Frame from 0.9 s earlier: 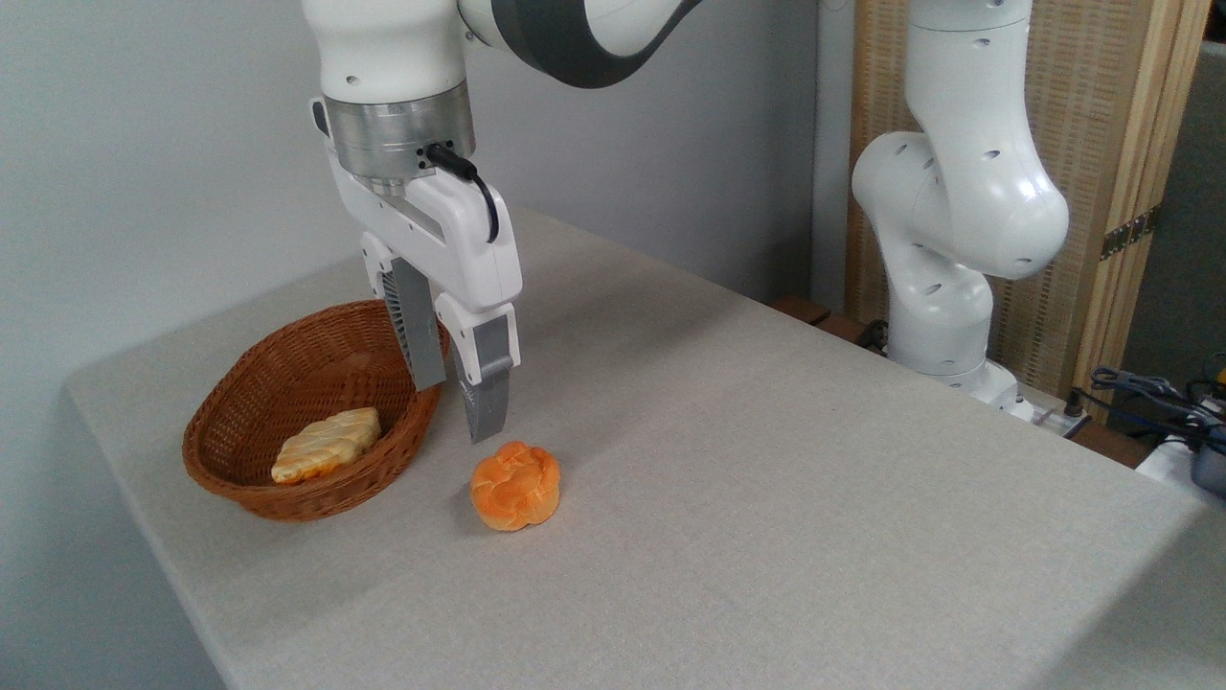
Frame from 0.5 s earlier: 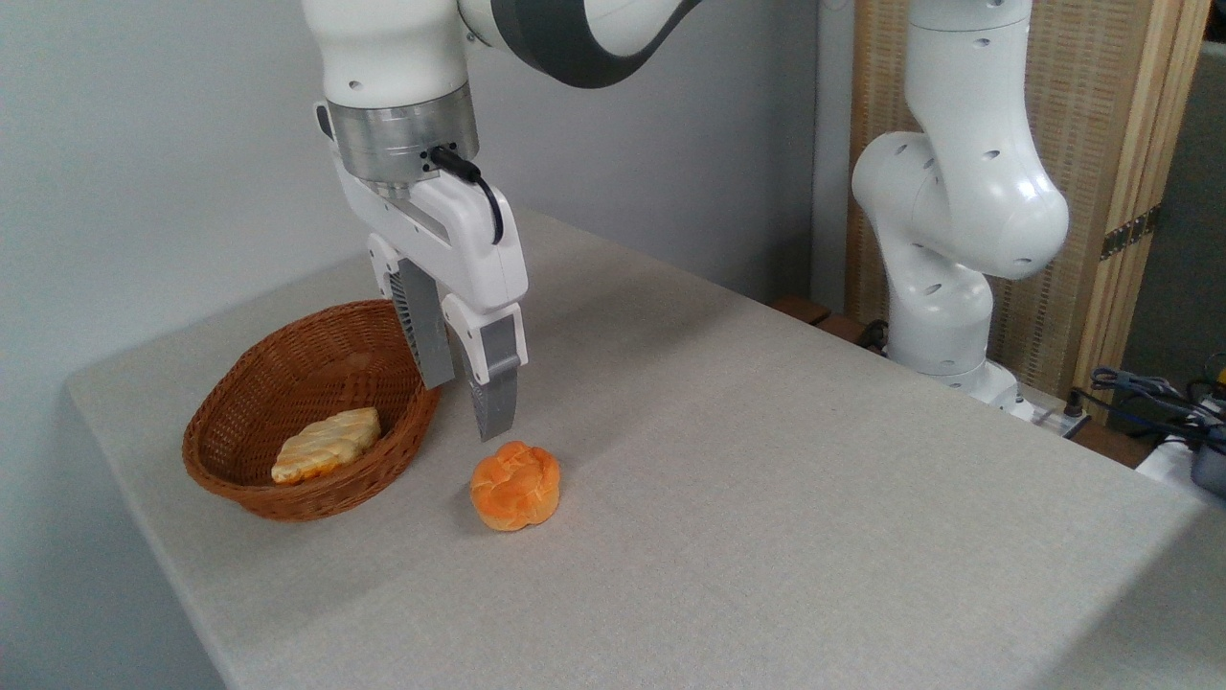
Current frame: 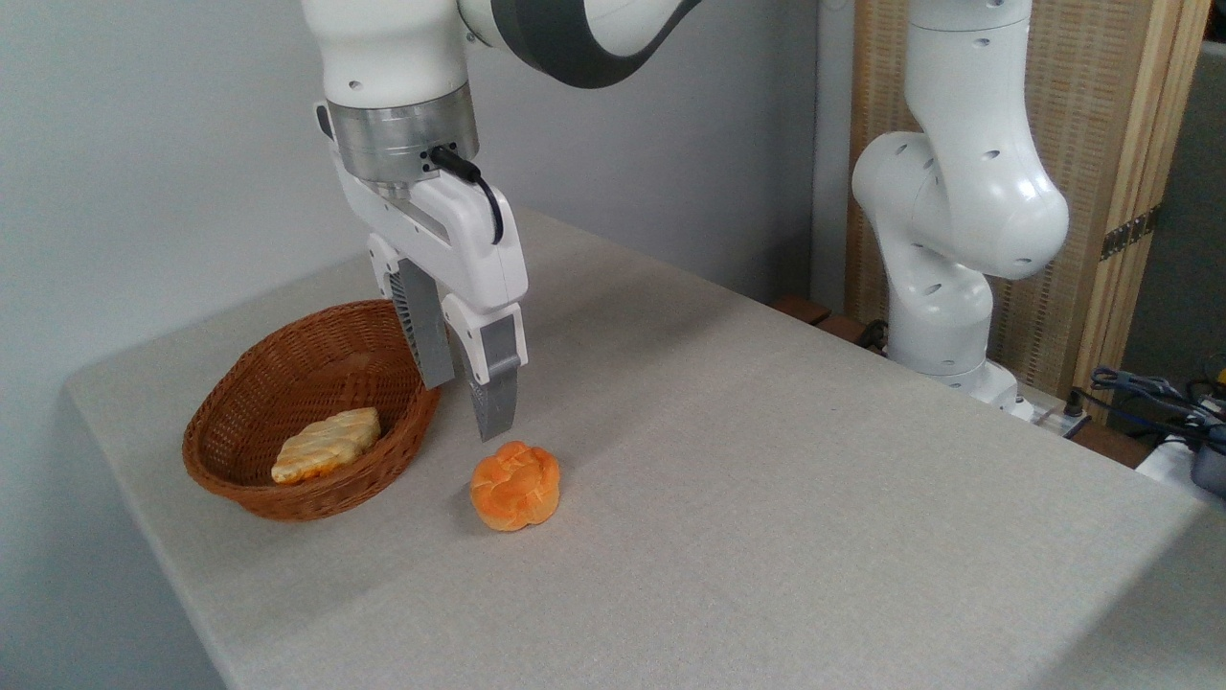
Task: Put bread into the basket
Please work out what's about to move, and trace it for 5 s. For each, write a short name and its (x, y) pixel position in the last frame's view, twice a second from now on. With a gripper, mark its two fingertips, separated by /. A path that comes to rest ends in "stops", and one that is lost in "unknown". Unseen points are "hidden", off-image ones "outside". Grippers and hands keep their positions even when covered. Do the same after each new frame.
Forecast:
round orange bread roll: (515, 485) (515, 485) (515, 485) (515, 485) (515, 485) (514, 483) (513, 484) (490, 463) (414, 401) (348, 369) (336, 386)
white gripper with gray fingers: (496, 435)/(439, 381) (496, 435)/(439, 381) (500, 437)/(445, 385) (510, 450)/(458, 398) (520, 475)/(471, 424) (534, 504)/(487, 452) (531, 504)/(497, 467) (503, 476)/(477, 449) (428, 412)/(402, 385) (362, 380)/(331, 350) (352, 396)/(309, 357)

